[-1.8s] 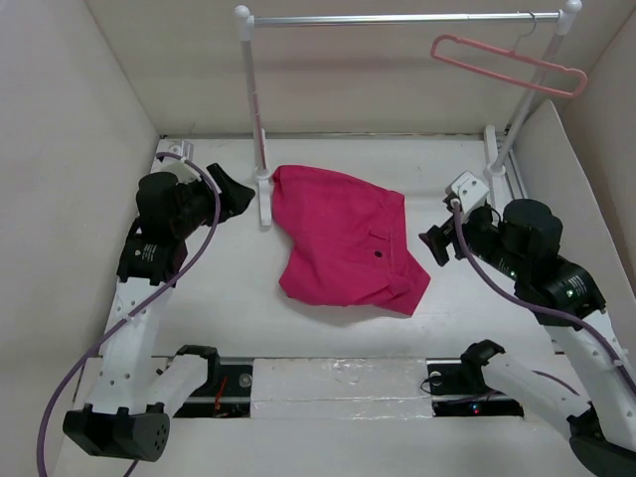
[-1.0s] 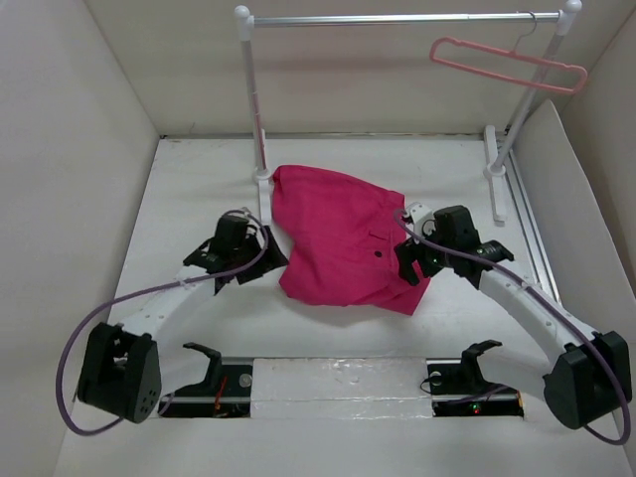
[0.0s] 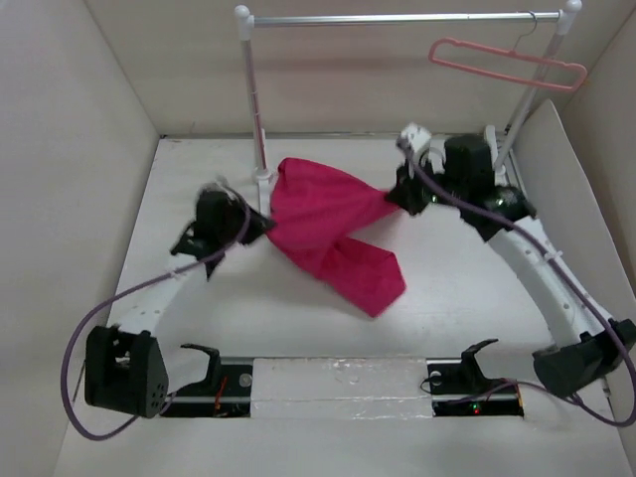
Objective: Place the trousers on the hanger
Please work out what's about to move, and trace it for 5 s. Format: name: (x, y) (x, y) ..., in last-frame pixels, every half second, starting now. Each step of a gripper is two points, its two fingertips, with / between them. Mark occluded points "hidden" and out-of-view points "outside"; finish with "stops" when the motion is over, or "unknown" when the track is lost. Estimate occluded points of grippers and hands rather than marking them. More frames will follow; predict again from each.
magenta trousers: (331, 228) (299, 265) (276, 280) (280, 238) (294, 264) (294, 264) (294, 264) (311, 256) (316, 258) stops
robot's left gripper: (272, 223)/(274, 221) (176, 138)/(187, 131) (204, 223)/(226, 209) (221, 252)/(242, 239) (233, 242)/(256, 231) (313, 281)/(337, 281) (330, 290)/(354, 290) (361, 288)/(364, 289) (352, 275)/(380, 276) (308, 252)/(335, 251) (280, 264)/(300, 261)
robot's right gripper: (386, 197)/(386, 197) (413, 226)/(413, 226) (408, 276)/(408, 276) (394, 181)/(394, 181) (413, 294)/(439, 279) (397, 260)/(415, 244) (401, 265)/(412, 255) (435, 203)/(435, 203) (442, 228)/(443, 227) (421, 266)/(435, 262) (425, 233)/(440, 230)

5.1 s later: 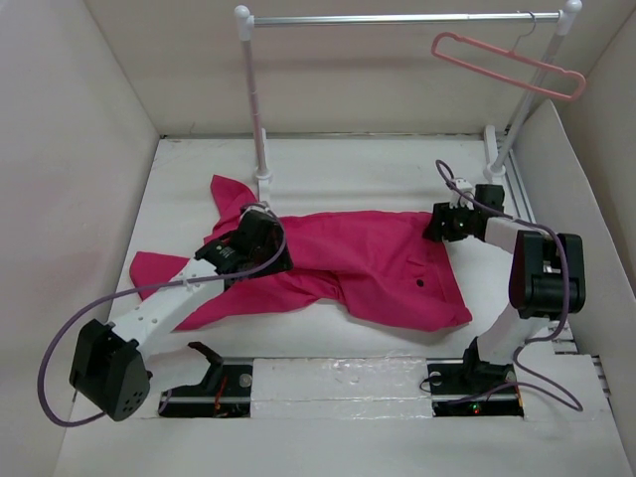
magenta trousers: (316, 259) (316, 258) (325, 246) (325, 245) (327, 247) (357, 256) (366, 258) stops
robot's left gripper: (270, 268)/(291, 263) (268, 304)/(289, 292) (264, 290)/(267, 288) (258, 272)/(266, 268) (266, 266)/(274, 262) (250, 239)/(270, 228) (238, 229)/(252, 220) (242, 221)/(262, 216) (253, 213)/(267, 212) (252, 217)/(255, 216) (183, 161)/(186, 158)
robot's right gripper: (423, 234)/(437, 232) (425, 223)/(425, 223) (450, 163)/(474, 161) (467, 266)/(494, 270) (479, 268)/(479, 268) (524, 252)/(550, 264) (426, 254)/(436, 250) (393, 271)/(408, 259) (373, 285)/(386, 271) (384, 271)/(399, 259) (382, 276)/(395, 263)

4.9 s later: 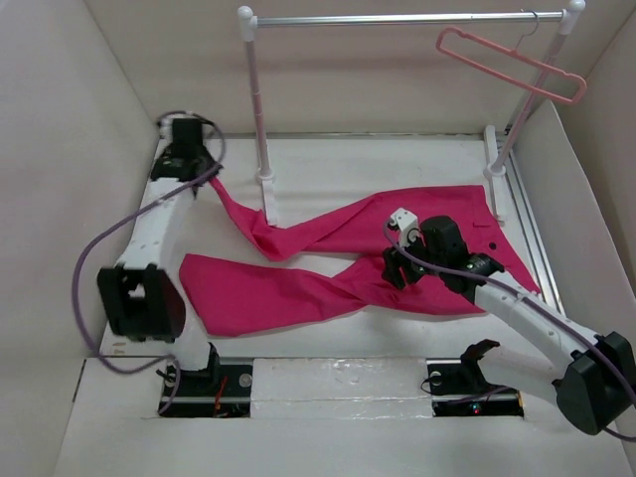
magenta trousers: (366, 256) (358, 252) (354, 249) (354, 249) (354, 249) (354, 249) (354, 249) (352, 249) (346, 252) stops
robot's left gripper: (208, 173)/(211, 171) (159, 169)/(161, 166) (150, 161)/(152, 157) (172, 189)/(193, 170) (174, 195)/(191, 178) (185, 181)/(192, 174) (182, 187)/(193, 175) (182, 190)/(184, 189) (141, 220)/(143, 218) (142, 241)/(152, 228) (186, 203)/(202, 190)
robot's right gripper: (382, 276)/(396, 263) (387, 273)/(402, 259) (403, 244)/(421, 233) (391, 237)/(398, 231) (385, 248)/(397, 237) (379, 255)/(391, 244) (377, 246)/(390, 235) (384, 243)/(398, 232) (399, 251)/(416, 240) (438, 220)/(438, 220) (474, 180)/(496, 181)

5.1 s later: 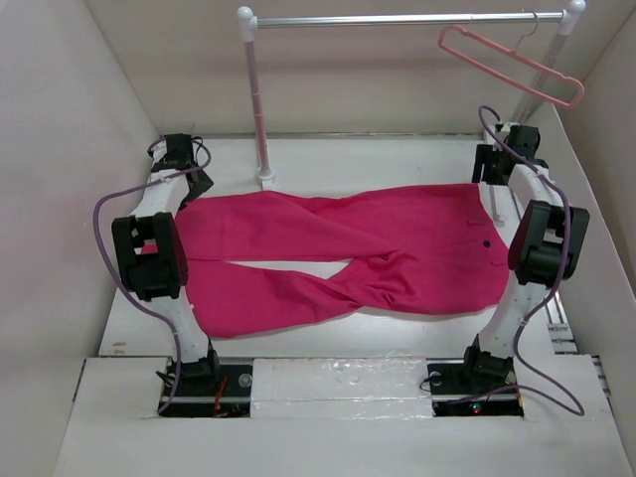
magenta trousers: (342, 253) (342, 253) (362, 250) (372, 248) (372, 248) (372, 248) (369, 245) (366, 241) stops
robot's left gripper: (186, 203)/(203, 190) (188, 203)/(207, 189) (190, 207)/(208, 193) (192, 192)/(210, 178) (195, 261)/(210, 245) (210, 276)/(212, 273) (187, 211)/(189, 209) (182, 275)/(200, 244) (194, 244)/(205, 232) (189, 236)/(196, 229) (192, 234)/(195, 230)
robot's right gripper: (474, 179)/(495, 180) (468, 192)/(475, 192) (507, 189)/(507, 189) (499, 188)/(512, 193) (371, 239)/(377, 235) (361, 256)/(369, 248) (388, 267)/(401, 257) (352, 267)/(360, 255) (350, 272)/(350, 272) (353, 279)/(353, 279) (354, 288)/(354, 288)

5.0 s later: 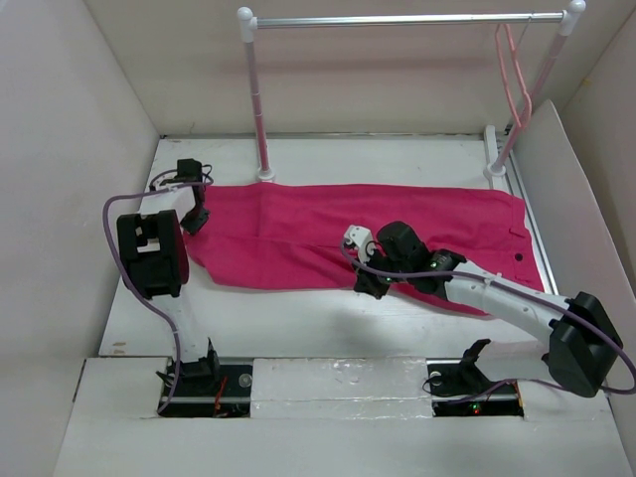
magenta trousers: (366, 241) (366, 241) (366, 243) (364, 245) (357, 250) (351, 255) (350, 256) (348, 256) (342, 253) stops
robot's left gripper: (192, 234)/(195, 230) (193, 222)/(195, 220) (164, 196)/(166, 193) (153, 271)/(154, 268) (146, 284)/(151, 268) (185, 275)/(199, 255) (203, 280)/(215, 264) (207, 279)/(209, 277) (190, 251)/(192, 249) (178, 239)/(198, 223) (225, 228)/(227, 226)
robot's right gripper: (354, 288)/(354, 288) (359, 281)/(359, 281) (385, 253)/(385, 253) (391, 278)/(403, 266) (352, 295)/(359, 279) (360, 291)/(360, 291) (368, 319)/(376, 305) (365, 265)/(375, 252) (405, 250)/(422, 241) (440, 246)/(440, 246) (487, 272)/(498, 278)

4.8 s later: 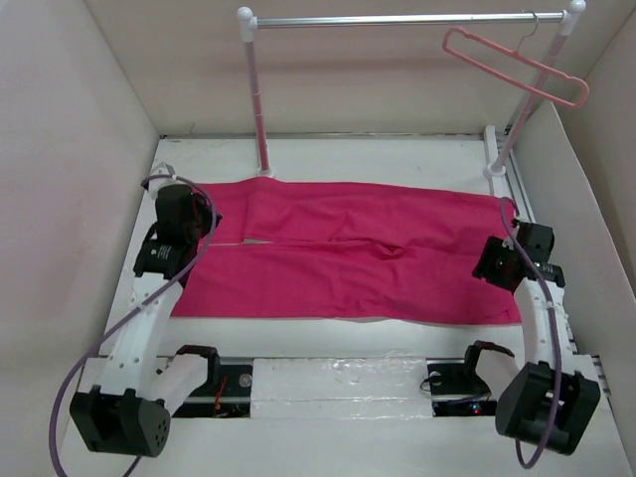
magenta trousers: (340, 252) (340, 252) (340, 252) (340, 251) (345, 242) (348, 240) (348, 241) (346, 238) stops
robot's left gripper: (213, 211)/(215, 209) (231, 215)/(240, 208) (229, 176)/(241, 168) (217, 188)/(229, 179) (217, 179)/(228, 170) (204, 185)/(216, 176) (200, 250)/(208, 241) (211, 266)/(216, 260) (187, 236)/(198, 223) (181, 307)/(187, 289) (181, 292)/(182, 289)
robot's right gripper: (474, 272)/(492, 279) (494, 216)/(514, 222) (501, 192)/(519, 197) (504, 200)/(504, 200) (511, 173)/(511, 173) (504, 187)/(519, 193) (427, 224)/(430, 223) (421, 238)/(425, 237) (418, 246)/(423, 244) (413, 268)/(419, 265) (424, 266)/(440, 263)

